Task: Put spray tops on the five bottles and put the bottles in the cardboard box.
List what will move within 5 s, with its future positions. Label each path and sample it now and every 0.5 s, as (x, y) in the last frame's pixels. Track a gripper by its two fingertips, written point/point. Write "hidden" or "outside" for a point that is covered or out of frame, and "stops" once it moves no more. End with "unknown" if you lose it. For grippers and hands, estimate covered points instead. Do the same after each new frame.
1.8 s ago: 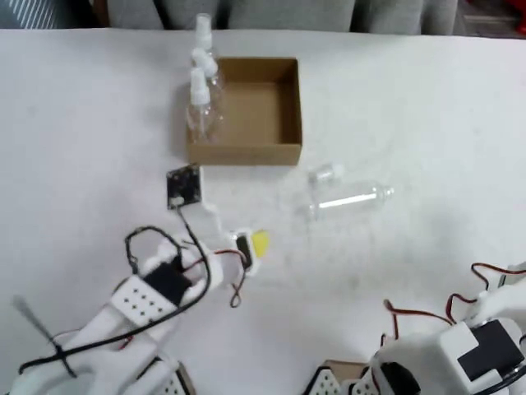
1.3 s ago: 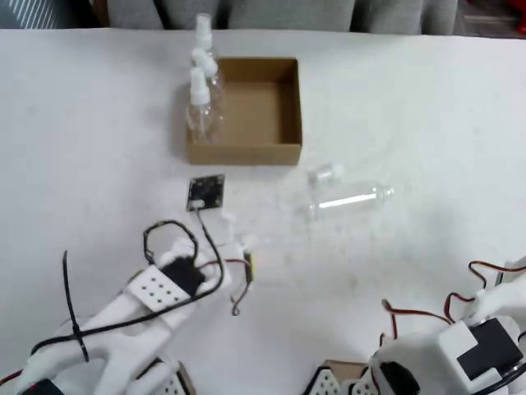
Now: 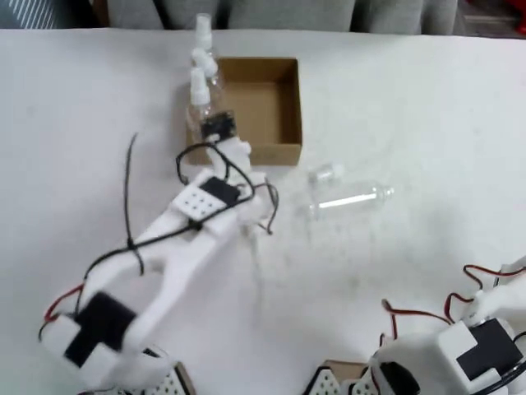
left gripper: (240, 212)/(256, 216) (238, 203)/(275, 200) (233, 214)/(270, 210) (235, 216)/(272, 208) (236, 218)/(274, 206) (237, 221)/(261, 217) (226, 213)/(241, 213) (217, 210)/(233, 209) (216, 213)/(232, 212) stops
right gripper: outside outside outside outside outside outside (427, 202)/(468, 210) (418, 229)/(459, 236) (410, 266)/(450, 266) (414, 281)/(453, 274) (422, 276)/(460, 278)

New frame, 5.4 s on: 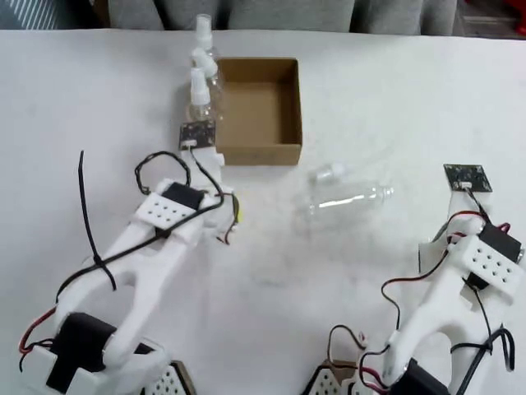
left gripper: (218, 216)/(234, 215) (218, 216)/(234, 215) (218, 216)/(234, 215) (218, 216)/(234, 215) (218, 216)/(234, 215) (218, 216)/(234, 215) (218, 216)/(234, 215) (218, 216)/(234, 215) (218, 216)/(234, 215) (217, 215)/(233, 214) (198, 182)/(217, 180)
right gripper: (423, 274)/(462, 276) (420, 277)/(459, 280) (419, 270)/(458, 272) (419, 270)/(458, 272) (414, 273)/(453, 276) (411, 275)/(450, 277) (412, 276)/(450, 272) (415, 270)/(454, 266) (429, 237)/(468, 240) (423, 199)/(464, 206) (366, 142)/(410, 141)

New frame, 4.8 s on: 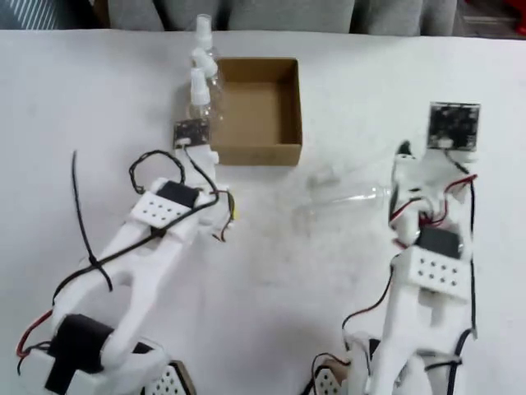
white spray top with tube: hidden (179, 130) (173, 28) (207, 49) (236, 69) (247, 95) (261, 140) (270, 161) (290, 160) (324, 148) (345, 126)
clear plastic bottle: hidden (331, 151) (270, 188) (269, 189) (268, 190) (268, 190) (268, 191) (269, 193) (280, 190) (310, 179) (326, 156)
left gripper: (214, 213)/(230, 212) (173, 134)/(197, 132) (158, 23)/(200, 22) (193, 41)/(233, 41) (223, 60)/(260, 59) (236, 90)/(269, 88) (251, 135)/(281, 139) (259, 155)/(296, 171) (248, 163)/(297, 191) (198, 172)/(231, 188) (152, 188)/(158, 189)
right gripper: (406, 141)/(449, 146) (307, 145)/(351, 135) (245, 193)/(283, 171) (244, 194)/(282, 173) (244, 196)/(281, 174) (244, 196)/(281, 174) (244, 197)/(282, 176) (245, 197)/(285, 178) (256, 192)/(298, 175) (287, 173)/(332, 162) (303, 143)/(350, 137)

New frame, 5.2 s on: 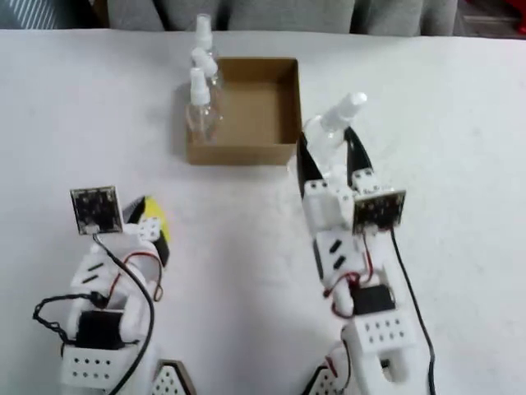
white spray top with tube: (343, 114) (324, 56) (303, 21) (297, 24) (294, 22) (291, 28) (291, 28) (291, 29) (294, 29) (292, 32) (287, 37)
clear plastic bottle: (324, 146) (306, 92) (290, 58) (285, 59) (285, 58) (284, 63) (284, 63) (284, 64) (285, 65) (284, 68) (281, 71)
right gripper: (302, 132)/(348, 126) (286, 84)/(326, 78) (271, 49)/(308, 44) (269, 48)/(302, 44) (269, 48)/(302, 42) (266, 55)/(300, 47) (266, 54)/(300, 46) (266, 54)/(300, 47) (268, 55)/(302, 47) (267, 58)/(302, 49) (264, 62)/(299, 50)

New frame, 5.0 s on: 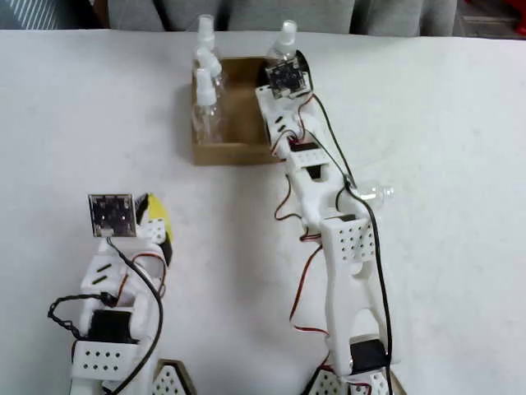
left gripper: (147, 193)/(152, 193) (147, 193)/(152, 193) (147, 193)/(152, 193) (147, 193)/(152, 193) (147, 192)/(151, 192) (146, 192)/(151, 192) (146, 192)/(151, 192) (176, 194)/(181, 196) (243, 203)/(249, 208) (274, 214)/(280, 220) (218, 214)/(226, 222)
right gripper: (264, 63)/(298, 50) (264, 63)/(301, 52) (265, 68)/(317, 57) (265, 65)/(319, 52) (278, 69)/(335, 57) (332, 89)/(395, 83) (363, 175)/(415, 187) (416, 251)/(453, 279) (473, 295)/(503, 326) (447, 253)/(479, 280) (366, 192)/(408, 215)

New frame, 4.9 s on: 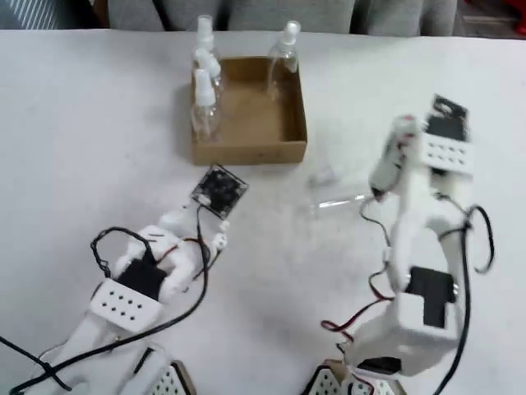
clear plastic bottle: (348, 201) (348, 201) (387, 215) (417, 226) hidden hidden hidden hidden hidden hidden hidden
left gripper: (218, 212)/(225, 220) (220, 221)/(228, 229) (229, 218)/(237, 227) (246, 210)/(256, 219) (304, 189)/(322, 209) (328, 173)/(350, 201) (327, 169)/(345, 196) (323, 168)/(335, 190) (294, 199)/(298, 217) (237, 249)/(237, 265) (199, 258)/(202, 273)
right gripper: (376, 195)/(418, 215) (329, 179)/(365, 214) (364, 205)/(401, 224) (408, 233)/(445, 244) (440, 253)/(473, 265) (445, 256)/(477, 268) (442, 259)/(474, 272) (441, 262)/(473, 274) (441, 262)/(473, 274) (443, 263)/(475, 275) (446, 265)/(478, 277)

